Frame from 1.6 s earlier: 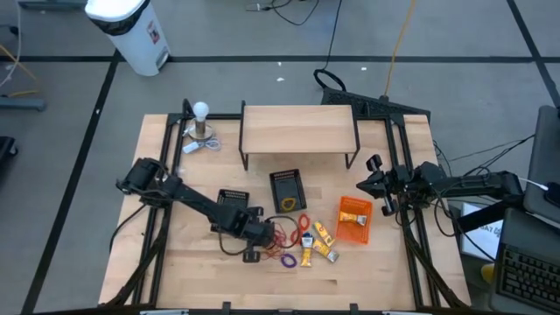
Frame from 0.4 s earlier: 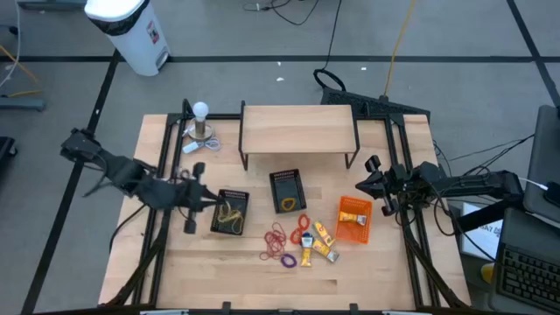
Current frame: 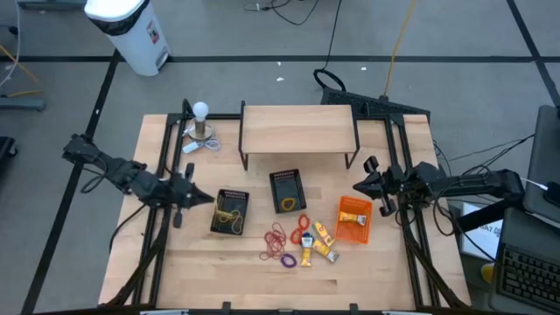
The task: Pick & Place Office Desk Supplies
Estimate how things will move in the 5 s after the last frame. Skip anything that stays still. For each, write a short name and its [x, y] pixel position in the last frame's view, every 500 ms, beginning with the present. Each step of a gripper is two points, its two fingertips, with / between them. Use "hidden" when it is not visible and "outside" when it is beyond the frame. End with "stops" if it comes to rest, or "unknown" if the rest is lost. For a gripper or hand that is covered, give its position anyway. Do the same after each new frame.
robot's left gripper: [215, 200]/[215, 200] [210, 196]/[210, 196] [219, 195]/[219, 195] [230, 209]/[230, 209] [229, 210]/[229, 211] [231, 205]/[231, 215] [220, 195]/[219, 197] [212, 182]/[212, 182] [222, 191]/[222, 191] [222, 182]/[222, 182] [221, 179]/[221, 180]
robot's right gripper: [351, 189]/[351, 189] [351, 190]/[351, 190] [350, 186]/[350, 186] [350, 186]/[350, 186] [350, 187]/[350, 187] [350, 187]/[350, 187] [350, 187]/[350, 187] [350, 187]/[350, 187] [350, 188]/[350, 188] [341, 190]/[341, 190] [308, 215]/[308, 215]

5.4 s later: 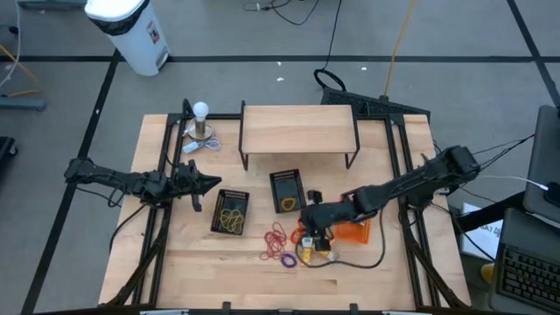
red hair tie: [296, 236] hidden hidden hidden hidden hidden [309, 206] [337, 183] [345, 177] [329, 173] [312, 180]
robot's right gripper: [298, 230]/[297, 222] [289, 245]/[288, 236] [295, 246]/[293, 238] [298, 242]/[297, 235] [298, 241]/[298, 238] [291, 237]/[291, 237] [326, 204]/[326, 203] [344, 185]/[344, 184] [351, 182]/[351, 182] [334, 177]/[334, 177] [308, 167]/[308, 167]

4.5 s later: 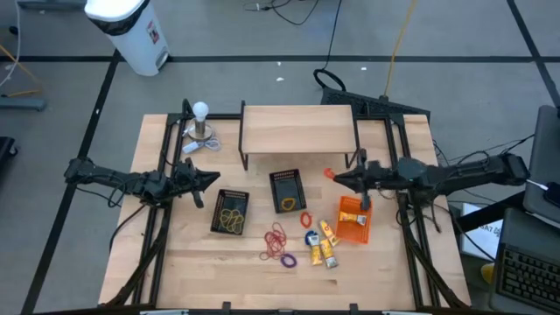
red hair tie: [329, 173] [312, 180] [295, 186] [286, 192] [287, 198] stops
robot's right gripper: [334, 177]/[334, 177] [308, 167]/[308, 167] [291, 185]/[291, 185] [285, 196]/[285, 196] [285, 199]/[285, 196] [285, 191]/[284, 181] [328, 168]/[327, 165] [348, 166]/[348, 166] [354, 167]/[354, 167] [349, 172]/[349, 172] [335, 193]/[335, 193]

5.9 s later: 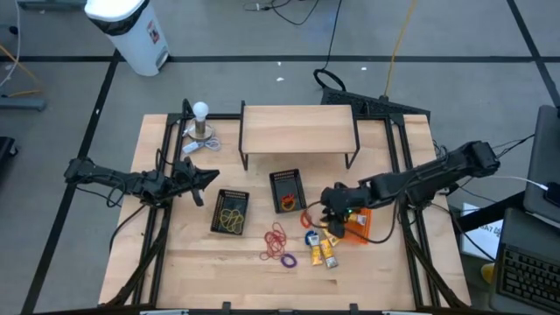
yellow glue tube: [329, 233] [329, 233] [329, 233] [330, 233] [330, 231] [328, 229] [319, 221] [345, 207] [358, 206] [360, 209] [361, 212]
robot's right gripper: [320, 220]/[321, 213] [318, 226]/[323, 216] [320, 230]/[325, 220] [324, 233]/[329, 224] [322, 235]/[327, 225] [317, 232]/[318, 228] [309, 225]/[308, 221] [346, 203]/[344, 198] [359, 208]/[357, 204] [359, 209]/[356, 204] [360, 213]/[357, 209]

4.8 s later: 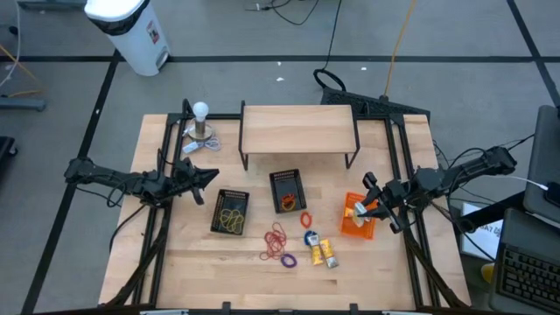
yellow glue tube: [361, 212] [362, 211] [362, 211] [363, 210] hidden hidden hidden hidden [363, 227] stops
robot's right gripper: [359, 213]/[357, 209] [359, 213]/[357, 209] [359, 212]/[357, 208] [361, 214]/[361, 210] [356, 215]/[357, 212] [356, 228]/[357, 222] [355, 228]/[358, 215] [348, 220]/[349, 207] [351, 205]/[350, 200] [359, 201]/[359, 201] [369, 201]/[369, 201]

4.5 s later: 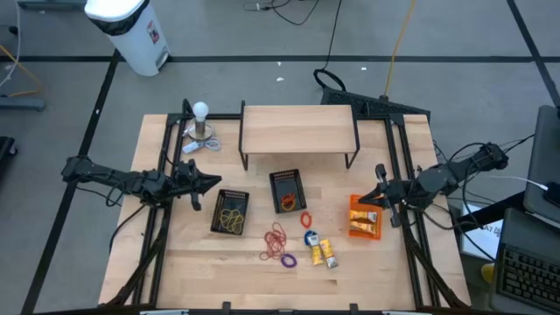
robot's left gripper: [221, 178]/[222, 179] [221, 178]/[222, 178] [221, 177]/[221, 178] [222, 182]/[222, 182] [229, 188]/[229, 188] [255, 205]/[255, 209] [271, 228]/[271, 237] [276, 237]/[275, 247] [275, 241]/[275, 244] [274, 244]/[274, 246] [272, 245]/[272, 247]
robot's right gripper: [359, 201]/[359, 201] [369, 201]/[369, 201] [368, 201]/[368, 201] [371, 211]/[371, 211] [366, 208]/[366, 208] stops

